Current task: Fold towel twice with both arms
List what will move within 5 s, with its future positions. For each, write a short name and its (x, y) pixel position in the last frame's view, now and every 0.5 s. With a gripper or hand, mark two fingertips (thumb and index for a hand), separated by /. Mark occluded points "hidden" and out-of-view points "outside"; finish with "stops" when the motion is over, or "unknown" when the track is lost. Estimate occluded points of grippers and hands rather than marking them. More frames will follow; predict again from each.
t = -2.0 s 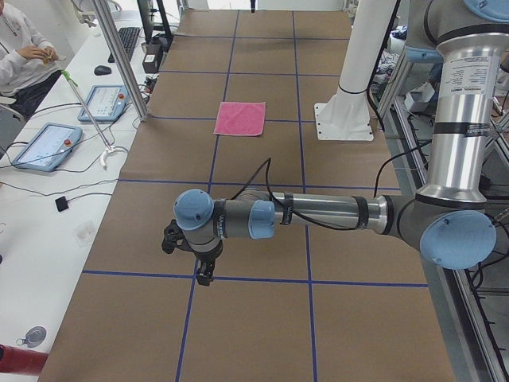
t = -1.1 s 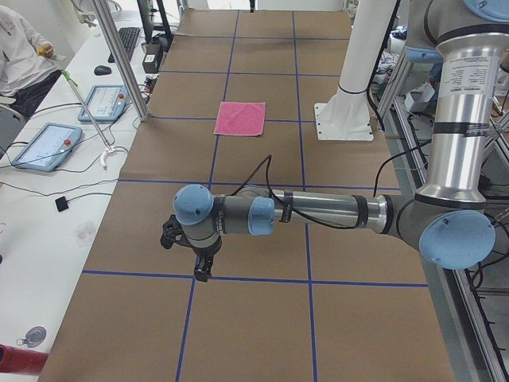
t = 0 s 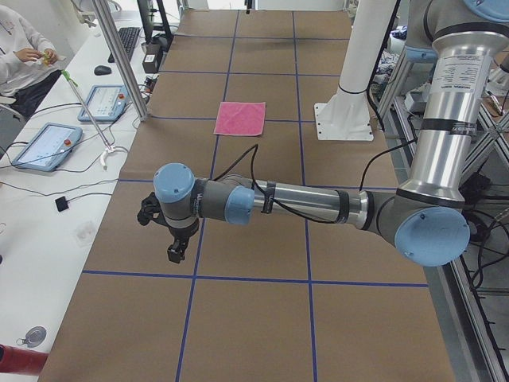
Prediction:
human hand on the left: (39, 53)/(44, 56) (39, 53)/(44, 58) (40, 54)/(45, 59) (39, 54)/(45, 59) (37, 51)/(42, 55) (34, 48)/(39, 51) (27, 39)/(30, 41) (6, 18)/(4, 15) stops
robot's left gripper: (182, 257)/(195, 231) (179, 233)/(194, 210) (192, 199)/(201, 178) (212, 169)/(214, 148) (231, 147)/(228, 128) (245, 135)/(238, 118) (254, 130)/(247, 113) (257, 130)/(249, 114) (259, 133)/(252, 119) (260, 135)/(254, 123) (260, 136)/(255, 126)
robot's right gripper: (251, 17)/(249, 9) (247, 21)/(246, 14) (242, 28)/(243, 23) (241, 38)/(245, 33) (242, 50)/(248, 46) (247, 63)/(256, 61) (251, 71)/(261, 73) (252, 74)/(262, 76) stops

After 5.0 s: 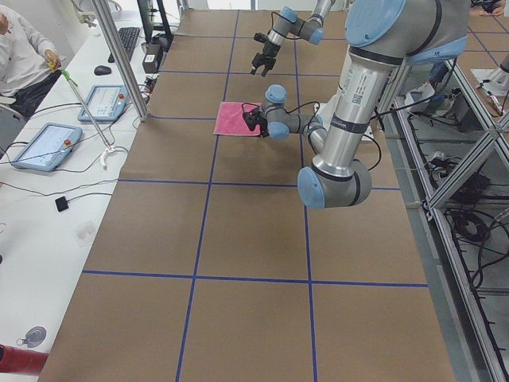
human hand on the left: (3, 17)/(1, 14) (3, 17)/(1, 14) (3, 18)/(1, 15) (2, 18)/(1, 15) (4, 20)/(2, 17) (6, 22)/(2, 19) (13, 27)/(12, 25) (21, 33)/(23, 33) (28, 38)/(33, 40) stops
robot's right gripper: (254, 77)/(263, 79) (254, 77)/(263, 79) (253, 77)/(263, 79) (254, 77)/(263, 79) (255, 79)/(264, 81) (257, 90)/(266, 90) (256, 99)/(265, 98) (258, 103)/(265, 102) (260, 104)/(267, 103) stops

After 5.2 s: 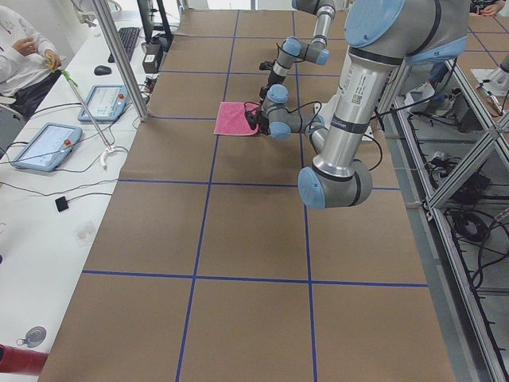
human hand on the left: (29, 40)/(34, 41) (28, 41)/(34, 42) (29, 42)/(34, 44) (37, 47)/(42, 50) (41, 49)/(47, 54) (40, 49)/(46, 54) (40, 49)/(45, 54) (35, 46)/(41, 51) (28, 41)/(34, 45) (16, 30)/(18, 31) (4, 18)/(1, 15)
robot's left gripper: (259, 131)/(259, 131) (259, 131)/(259, 131) (259, 131)/(259, 131) (260, 127)/(260, 127) (265, 118)/(265, 118) (262, 119)/(262, 119) (256, 122)/(255, 122) (248, 118)/(248, 118) (243, 119)/(243, 119) (238, 122)/(238, 122) (237, 123)/(237, 123)
robot's right gripper: (262, 106)/(267, 105) (264, 106)/(266, 105) (264, 105)/(264, 105) (264, 102)/(264, 102) (265, 95)/(265, 95) (263, 91)/(263, 91) (258, 91)/(258, 91) (252, 89)/(252, 89) (247, 89)/(247, 89) (244, 89)/(244, 89) (239, 92)/(239, 92)

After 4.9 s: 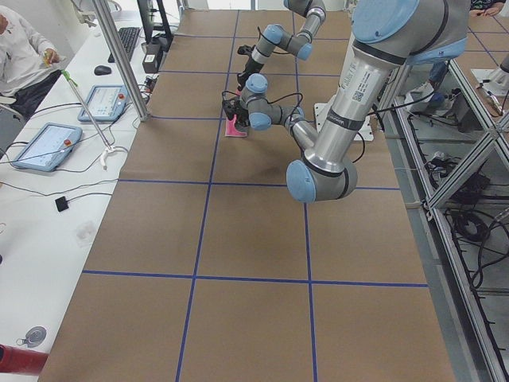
human hand on the left: (4, 18)/(2, 15) (3, 18)/(1, 15) (3, 18)/(1, 15) (3, 18)/(1, 15) (3, 18)/(1, 15) (3, 18)/(1, 15) (2, 18)/(1, 15) (3, 19)/(1, 15) (5, 19)/(2, 16) (7, 19)/(3, 16) (21, 33)/(21, 33)
robot's left gripper: (238, 123)/(238, 123) (237, 124)/(237, 124) (236, 125)/(236, 125) (235, 125)/(235, 125) (230, 125)/(230, 125) (228, 127)/(227, 126) (224, 134)/(219, 121) (224, 133)/(219, 119) (229, 129)/(224, 116) (229, 126)/(226, 117) (233, 125)/(231, 120)
robot's right gripper: (240, 92)/(240, 92) (238, 94)/(238, 94) (237, 95)/(237, 95) (236, 95)/(236, 95) (234, 96)/(234, 96) (229, 95)/(234, 94) (227, 93)/(234, 92) (227, 93)/(235, 91) (227, 92)/(237, 88) (226, 85)/(235, 80) (226, 84)/(235, 79)

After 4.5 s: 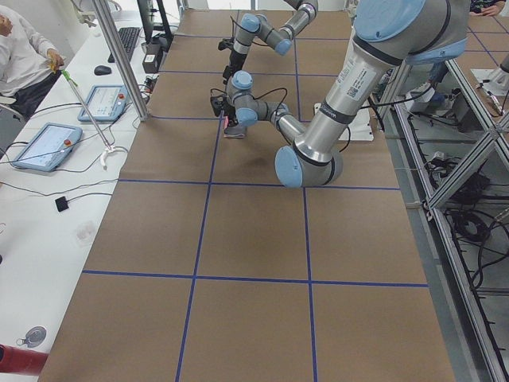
human hand on the left: (6, 19)/(2, 16) (20, 33)/(20, 32) (34, 46)/(38, 49) (40, 52)/(46, 56) (39, 51)/(45, 55) (38, 50)/(44, 54) (40, 51)/(46, 55) (43, 53)/(48, 57) (38, 49)/(43, 53) (28, 42)/(34, 46) (19, 35)/(25, 38)
robot's left gripper: (229, 126)/(226, 116) (233, 125)/(231, 120) (233, 124)/(233, 124) (229, 127)/(229, 127) (218, 126)/(218, 126) (211, 120)/(211, 120) (223, 128)/(222, 122) (235, 138)/(231, 121) (238, 138)/(231, 121) (241, 138)/(232, 122) (246, 136)/(237, 123)
robot's right gripper: (226, 85)/(235, 80) (226, 84)/(235, 79) (226, 84)/(235, 79) (227, 84)/(235, 79) (227, 84)/(235, 79) (226, 84)/(235, 78) (226, 82)/(233, 76) (223, 69)/(228, 62) (223, 56)/(225, 48) stops

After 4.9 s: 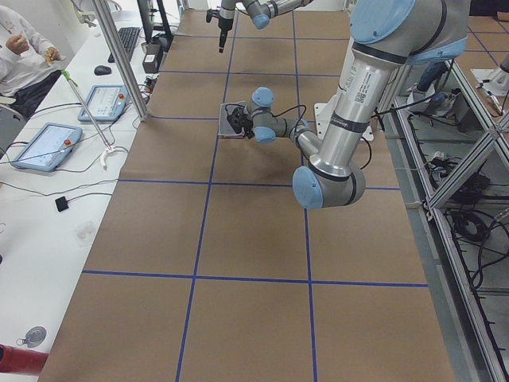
human hand on the left: (21, 36)/(26, 40) (15, 29)/(18, 31) (9, 23)/(9, 22) (3, 17)/(1, 14) (3, 17)/(1, 14) (4, 17)/(1, 14) (7, 20)/(6, 17) (18, 31)/(20, 31) (29, 41)/(34, 44) (35, 46)/(40, 50) (41, 51)/(46, 55)
robot's left gripper: (245, 137)/(236, 123) (247, 136)/(241, 127) (248, 137)/(242, 129) (247, 137)/(242, 128) (246, 137)/(241, 129) (245, 137)/(240, 129) (244, 137)/(240, 131) (243, 135)/(242, 133) (242, 132)/(242, 132) (241, 123)/(241, 122) (239, 114)/(239, 114)

